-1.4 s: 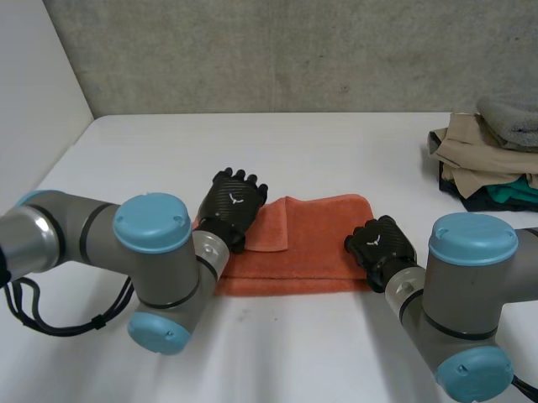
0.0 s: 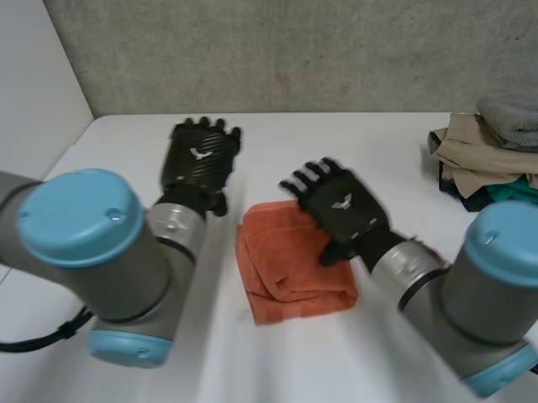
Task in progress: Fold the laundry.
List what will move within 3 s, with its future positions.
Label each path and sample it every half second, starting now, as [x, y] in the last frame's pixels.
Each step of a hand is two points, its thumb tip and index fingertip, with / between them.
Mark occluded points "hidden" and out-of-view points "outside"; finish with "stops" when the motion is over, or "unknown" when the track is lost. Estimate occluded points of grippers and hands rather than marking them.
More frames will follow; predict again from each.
orange towel: [295, 264] [295, 264] [295, 264] [291, 259] [283, 229] [437, 2] [517, 114]
left robot hand: [221, 212]/[236, 132] [255, 269]/[258, 201] [264, 273]/[277, 200] [260, 254]/[286, 172] [261, 249]/[287, 165] [283, 209]/[318, 114] [314, 252]/[361, 159]
right robot hand: [324, 260]/[282, 184] [334, 278]/[306, 212] [331, 308]/[298, 240] [319, 312]/[282, 248] [314, 245]/[288, 207] outside outside

